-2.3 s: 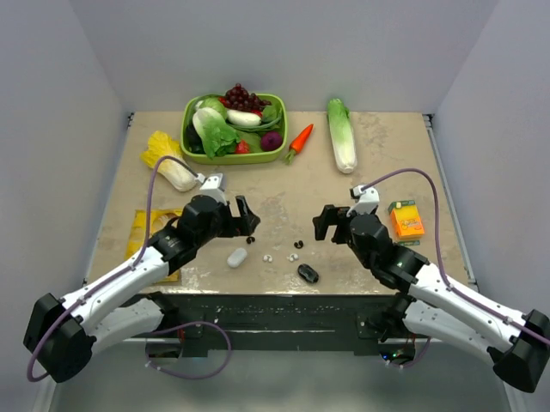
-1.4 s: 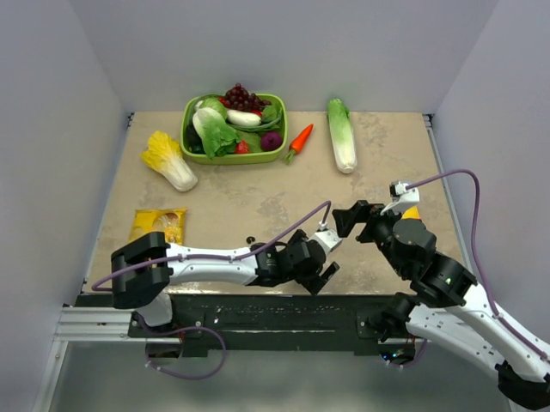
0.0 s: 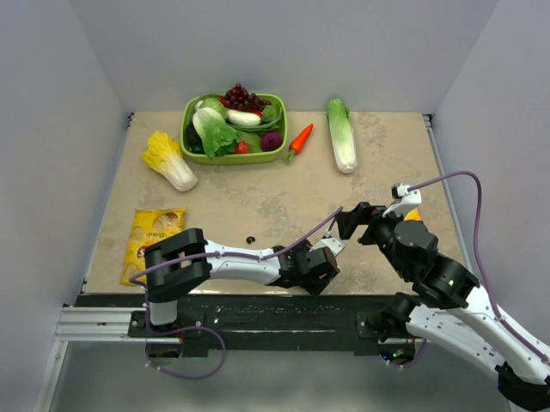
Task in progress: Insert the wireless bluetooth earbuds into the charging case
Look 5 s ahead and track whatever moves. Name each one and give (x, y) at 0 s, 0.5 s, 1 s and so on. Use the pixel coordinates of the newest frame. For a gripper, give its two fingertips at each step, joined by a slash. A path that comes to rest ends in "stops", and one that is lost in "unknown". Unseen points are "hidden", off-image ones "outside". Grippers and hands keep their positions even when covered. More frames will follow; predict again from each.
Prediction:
black charging case: hidden hidden hidden hidden (275, 245) (275, 240) (277, 235) (278, 235) (278, 236) (275, 235) (273, 234)
robot's left gripper: (298, 265)/(318, 284) (300, 266)/(320, 284) (301, 267)/(318, 283) (293, 259)/(311, 275) (272, 235)/(289, 255) (268, 224)/(285, 246) (275, 223)/(291, 246) (275, 222)/(291, 246) (274, 223)/(289, 247) (272, 223)/(288, 246) (266, 222)/(283, 245)
robot's right gripper: (335, 212)/(365, 211) (335, 213)/(365, 212) (336, 214)/(365, 213) (334, 212)/(363, 212) (315, 208)/(344, 202) (286, 223)/(310, 208) (274, 233)/(296, 216) (274, 231)/(297, 215) (278, 228)/(301, 213) (279, 225)/(296, 212) (276, 229)/(284, 222)

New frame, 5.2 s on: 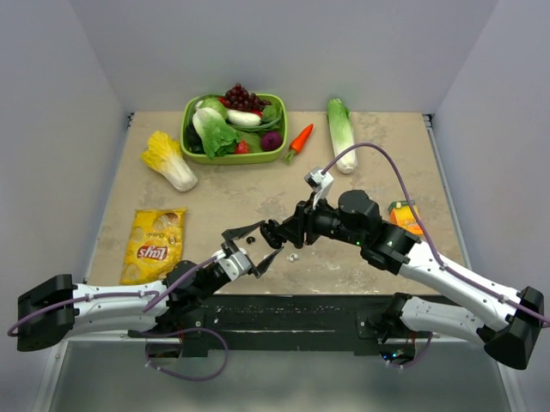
black charging case: (272, 233) (275, 233) (278, 232) (290, 221) (290, 226) (287, 233) (286, 235) (281, 236) (261, 235) (252, 233) (249, 230)
robot's left gripper: (266, 222)/(283, 245) (266, 221)/(283, 245) (269, 221)/(289, 248) (268, 219)/(290, 248) (289, 228)/(293, 260) (292, 233)/(292, 260) (292, 238)/(292, 248) (291, 241)/(291, 250) (263, 237)/(266, 244) (259, 233)/(263, 240) (256, 231)/(260, 238)
robot's right gripper: (276, 229)/(283, 222) (277, 227)/(279, 225) (283, 227)/(285, 225) (295, 211)/(297, 209) (294, 217)/(296, 214) (290, 226)/(292, 223) (288, 228)/(289, 225) (286, 231)/(292, 220) (299, 214)/(320, 204) (297, 241)/(309, 236) (296, 238)/(304, 236)

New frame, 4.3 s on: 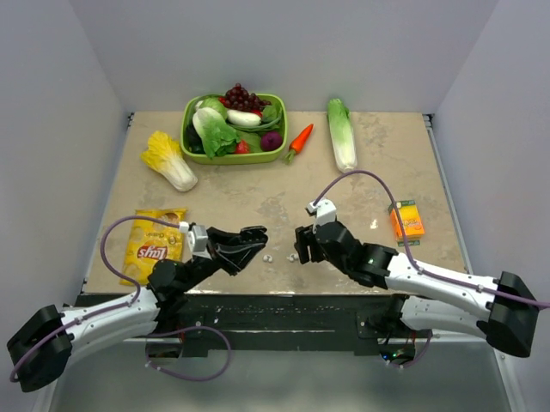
robot's right gripper: (296, 244)/(314, 236) (300, 235)/(309, 233) (296, 240)/(304, 237) (297, 244)/(303, 243) (289, 241)/(300, 238) (295, 236)/(305, 233) (297, 247)/(304, 245) (291, 254)/(300, 250) (287, 248)/(295, 244) stops

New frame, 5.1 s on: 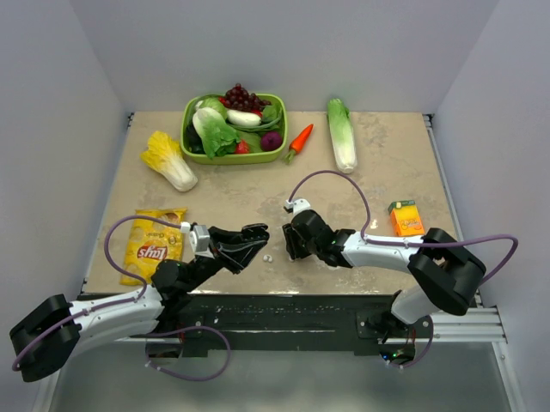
black charging case: (255, 232) (255, 232) (256, 232) (256, 232) (256, 232) (257, 232) (261, 238) (277, 269) (289, 264) stops
black earbud: hidden hidden hidden hidden hidden hidden (300, 209) (297, 240) (294, 257) hidden hidden
robot's left gripper: (262, 232)/(266, 240) (262, 233)/(266, 240) (263, 233)/(267, 240) (263, 233)/(267, 240) (263, 233)/(267, 240) (263, 233)/(267, 241) (264, 235)/(267, 242) (282, 276)/(283, 284) (296, 264)/(294, 274) stops
robot's right gripper: (288, 248)/(296, 244) (293, 246)/(300, 242) (298, 245)/(300, 244) (298, 245)/(302, 243) (299, 245)/(301, 244) (304, 246)/(306, 245) (304, 219)/(304, 219) (297, 237)/(298, 236) (295, 255)/(295, 255) (286, 262)/(286, 262) (286, 255)/(286, 255)

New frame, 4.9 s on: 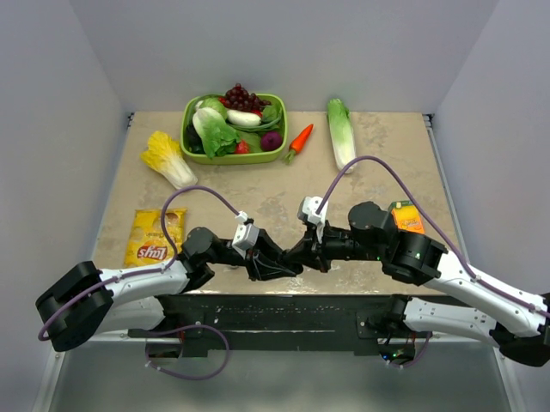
black charging case: (290, 262) (291, 261) (291, 260) (286, 259) (269, 258) (262, 256) stops
robot's left gripper: (298, 263)/(296, 273) (298, 263)/(296, 272) (298, 260)/(297, 270) (295, 260)/(294, 269) (274, 259)/(274, 269) stops
robot's right gripper: (286, 256)/(286, 255) (285, 257)/(285, 257) (284, 261)/(287, 251) (314, 222)/(327, 208) (282, 232)/(294, 225) (249, 236)/(257, 230) (252, 231)/(258, 228) (251, 232)/(257, 229) (249, 236)/(254, 232) (249, 236)/(253, 234) (250, 237)/(250, 237)

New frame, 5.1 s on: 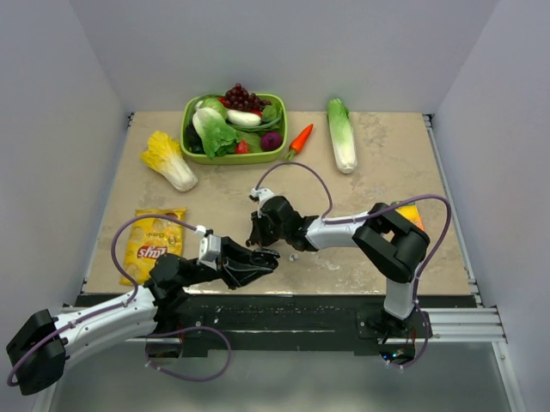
black charging case: (265, 258) (266, 260) (265, 260) (265, 260) (266, 260) (266, 260) (266, 260) (266, 259) (268, 254) (273, 249) (277, 245)
black earbud: (249, 243) (250, 244) (250, 244) (250, 244) (250, 244) (249, 245) hidden hidden (299, 199) (297, 219) (291, 240)
robot's left gripper: (272, 259)/(272, 268) (272, 260)/(273, 270) (271, 261)/(272, 271) (271, 261)/(272, 271) (273, 262)/(273, 271) (273, 262)/(273, 271) (272, 262)/(273, 271) (272, 262)/(273, 271) (273, 257)/(274, 266) (280, 248)/(281, 256) (285, 249)/(285, 257)
robot's right gripper: (251, 238)/(251, 238) (252, 246)/(256, 244) (250, 242)/(258, 238) (249, 237)/(258, 232) (250, 239)/(259, 234) (247, 243)/(255, 238) (247, 245)/(250, 242) (251, 244)/(251, 244) (291, 202)/(291, 202) (300, 220)/(300, 220) (293, 243)/(293, 243)

